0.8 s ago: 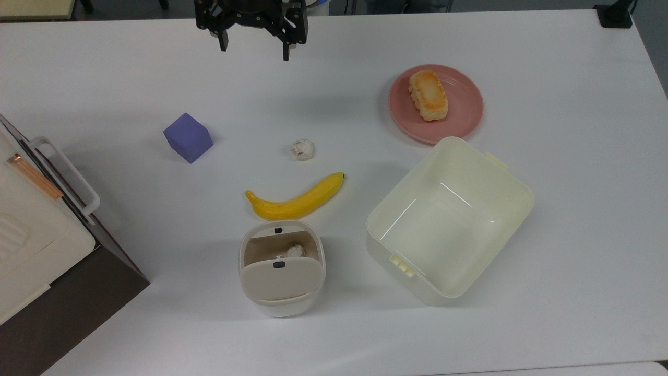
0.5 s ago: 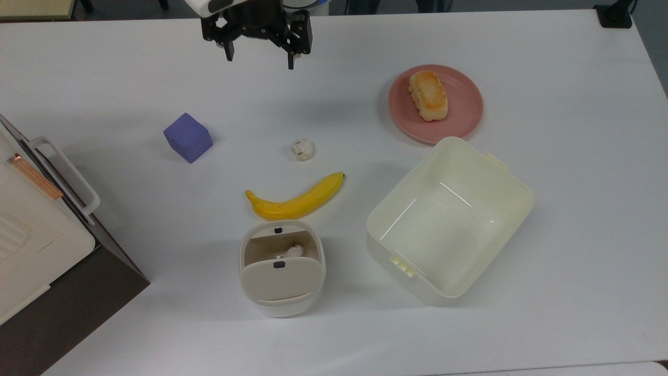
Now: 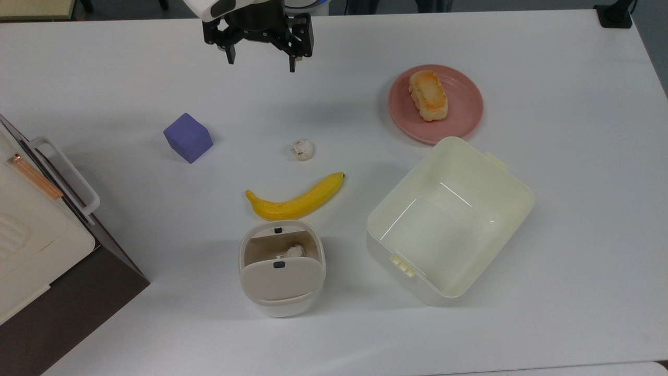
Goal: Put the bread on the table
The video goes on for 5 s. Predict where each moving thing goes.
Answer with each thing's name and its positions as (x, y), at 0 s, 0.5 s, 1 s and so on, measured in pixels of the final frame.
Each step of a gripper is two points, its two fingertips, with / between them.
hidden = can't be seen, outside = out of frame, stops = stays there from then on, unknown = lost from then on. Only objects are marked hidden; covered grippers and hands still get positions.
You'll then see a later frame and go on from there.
golden bread loaf: (428, 95) (428, 95) (428, 95) (428, 95) (428, 95) (428, 95) (427, 96) (404, 101) (341, 113) (321, 133) (355, 146)
gripper: (235, 60)/(291, 68) (245, 62)/(300, 68) (327, 71)/(380, 70) (403, 83)/(448, 78) (422, 97)/(461, 90) (418, 99)/(454, 92) (419, 102)/(446, 97) (414, 105)/(433, 101) (307, 114)/(339, 113) (243, 97)/(296, 98) (218, 64)/(275, 67)

